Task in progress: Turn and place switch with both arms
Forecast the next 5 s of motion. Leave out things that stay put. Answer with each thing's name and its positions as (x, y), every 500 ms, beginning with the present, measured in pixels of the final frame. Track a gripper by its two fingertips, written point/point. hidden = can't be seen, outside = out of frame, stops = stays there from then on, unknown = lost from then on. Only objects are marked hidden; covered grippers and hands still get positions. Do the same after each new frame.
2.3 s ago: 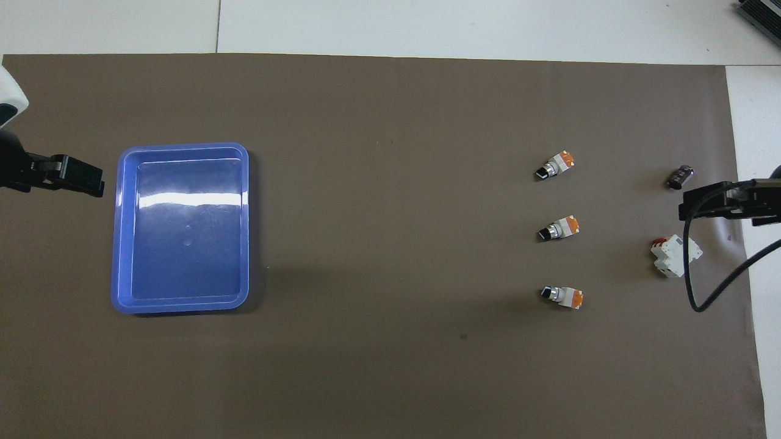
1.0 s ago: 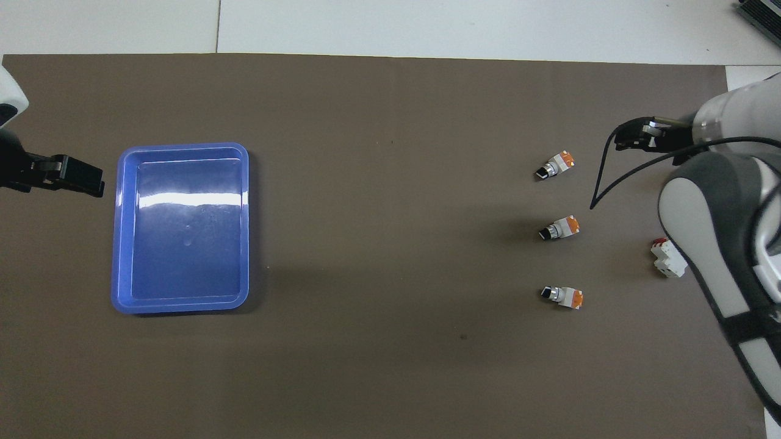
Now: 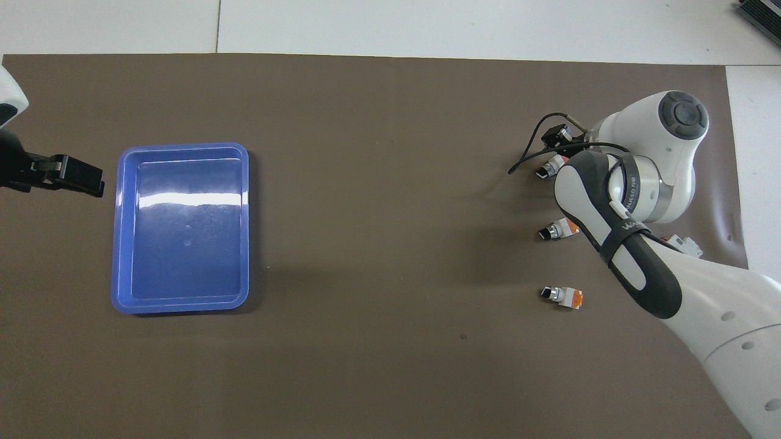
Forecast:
white and orange rotary switch: (555, 166) (557, 168) (560, 168) (550, 159) (476, 144) (375, 130) (327, 138) (316, 173) (310, 204) stops
robot's left gripper: (95, 189)/(27, 184) (95, 189)/(27, 184) (95, 189)/(27, 184) (95, 189)/(27, 184) (95, 189)/(27, 184) (116, 191)/(48, 183) (206, 194)/(154, 200) (252, 161)/(226, 190) (265, 186)/(250, 211) (277, 189)/(265, 217) (292, 187)/(284, 211)
robot's right gripper: (573, 179)/(543, 150) (569, 178)/(546, 155) (566, 174)/(552, 161) (545, 165)/(534, 145) (471, 162)/(468, 134) (338, 149)/(342, 116) (314, 163)/(318, 132) (306, 212)/(304, 182) (308, 222)/(305, 192) stops

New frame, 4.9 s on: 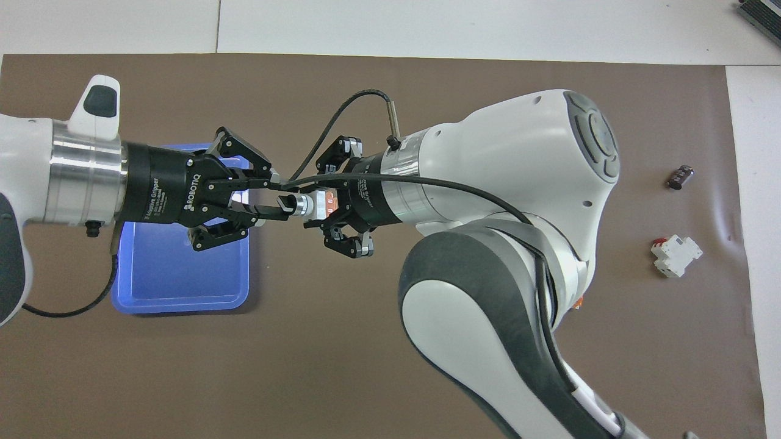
white and orange rotary switch: (310, 204) (315, 202) (319, 201) (323, 199) (326, 199) (326, 201) (323, 211) (319, 225) (308, 231) (230, 241) (158, 235)
robot's left gripper: (292, 186)/(284, 211) (290, 197)/(288, 204) (297, 197)/(295, 203) (305, 195)/(302, 200) (307, 198)/(303, 200) (308, 202)/(304, 202) (303, 220)/(300, 217) (300, 227)/(297, 223) (297, 236)/(293, 232) (204, 237)/(200, 234) (136, 233)/(132, 231)
robot's right gripper: (308, 223)/(305, 192) (310, 221)/(307, 191) (316, 220)/(313, 190) (323, 217)/(319, 187) (323, 218)/(320, 188) (324, 220)/(321, 190) (320, 236)/(315, 206) (317, 242)/(313, 213) (324, 246)/(312, 190) (397, 245)/(364, 185) (550, 198)/(495, 172)

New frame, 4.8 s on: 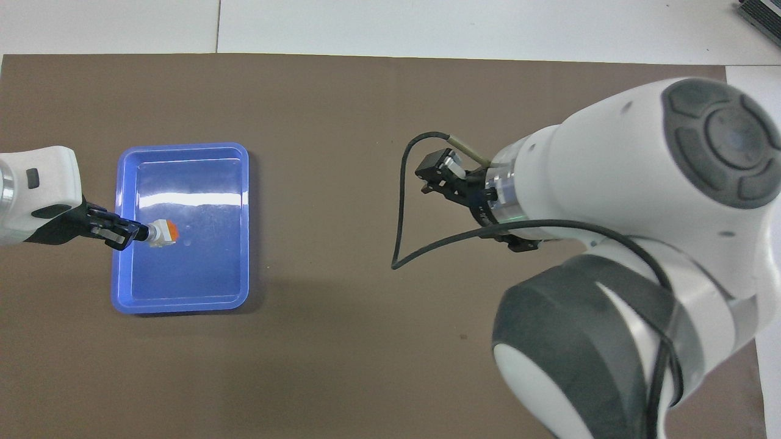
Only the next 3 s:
white and orange rotary switch: (159, 233) (157, 238) (185, 238) (197, 237) stops
robot's left gripper: (142, 231)/(138, 229) (143, 237)/(138, 236) (146, 233)/(120, 229) (191, 199)/(143, 194) (196, 215)/(140, 208) (146, 221)/(74, 216) (162, 198)/(97, 210)
robot's right gripper: (475, 231)/(424, 189) (618, 180)/(558, 169) (716, 190)/(648, 179) (733, 211)/(663, 201) (735, 210)/(665, 202) (744, 222)/(674, 212) (747, 222)/(677, 213)

